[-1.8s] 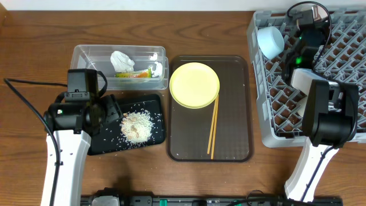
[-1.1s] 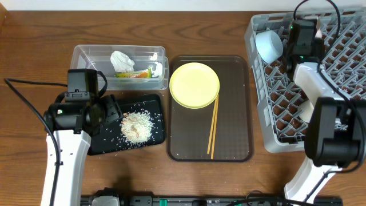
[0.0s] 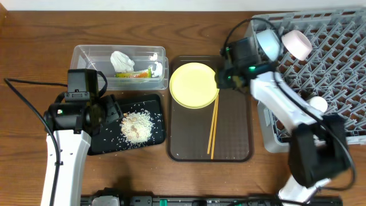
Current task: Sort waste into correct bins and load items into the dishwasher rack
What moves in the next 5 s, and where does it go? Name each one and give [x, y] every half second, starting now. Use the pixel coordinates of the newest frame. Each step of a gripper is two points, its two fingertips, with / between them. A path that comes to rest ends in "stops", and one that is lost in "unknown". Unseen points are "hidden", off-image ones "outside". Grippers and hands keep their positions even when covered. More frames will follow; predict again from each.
yellow plate: [194, 85] [196, 83] [220, 56] [298, 61] [304, 72] [297, 75] [295, 77] stops
wooden chopstick: [215, 127] [215, 126] [215, 126] [215, 126] [215, 126] [215, 126] [215, 126] [217, 125] [227, 118] [237, 112] [274, 79]
wooden chopstick: [212, 122] [213, 122] [213, 122] [213, 122] [213, 122] [213, 122] [213, 122] [212, 121] [206, 119] [200, 117] [201, 117]
right gripper: [216, 73]/[217, 85] [212, 79]/[214, 82] [237, 58]/[238, 62] [288, 63]/[291, 66] [287, 74]/[290, 77] [268, 69]/[278, 75] [238, 94]/[249, 98] [213, 119]/[224, 120] [224, 113]/[231, 113] [235, 106]/[239, 106] [272, 81]/[276, 81]

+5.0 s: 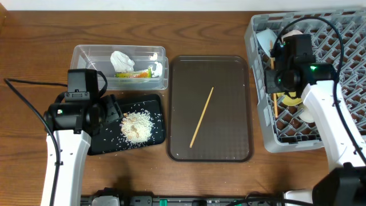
wooden chopstick: [274, 79] [271, 100] [271, 98] stops
wooden chopstick: [201, 117] [201, 117] [201, 117] [201, 117] [201, 117] [201, 117] [213, 116] [270, 78] [271, 80] [267, 80] [265, 78]
right gripper: [272, 81]/[276, 81] [265, 78]/[277, 77] [220, 90]/[232, 88] [202, 111]/[212, 112] [200, 114]/[208, 114] [199, 116]/[203, 117] [211, 112]/[215, 112] [268, 77]/[272, 77] [269, 77]/[273, 77] [269, 88]/[279, 88] [267, 89]/[279, 89]

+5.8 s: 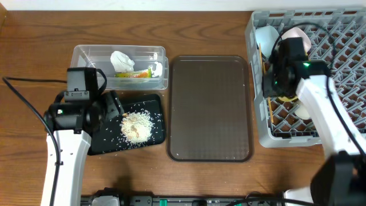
left gripper: [65, 103]/[118, 102] [78, 112]/[130, 112] [76, 130]/[125, 123] [75, 137]/[122, 128] [75, 137]/[122, 128] [75, 137]/[122, 128] [75, 137]/[122, 128] [75, 137]/[122, 128] [77, 137]/[123, 129] [86, 121]/[130, 118] [91, 118]/[133, 116]
right gripper: [264, 87]/[275, 87] [269, 89]/[297, 90] [270, 114]/[310, 114] [269, 130]/[315, 129] [269, 125]/[312, 122] [270, 114]/[309, 110] [265, 117]/[300, 113] stops

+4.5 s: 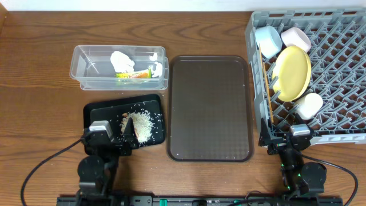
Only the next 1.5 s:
left gripper: [86, 121]/[130, 118] [91, 118]/[133, 116] stops

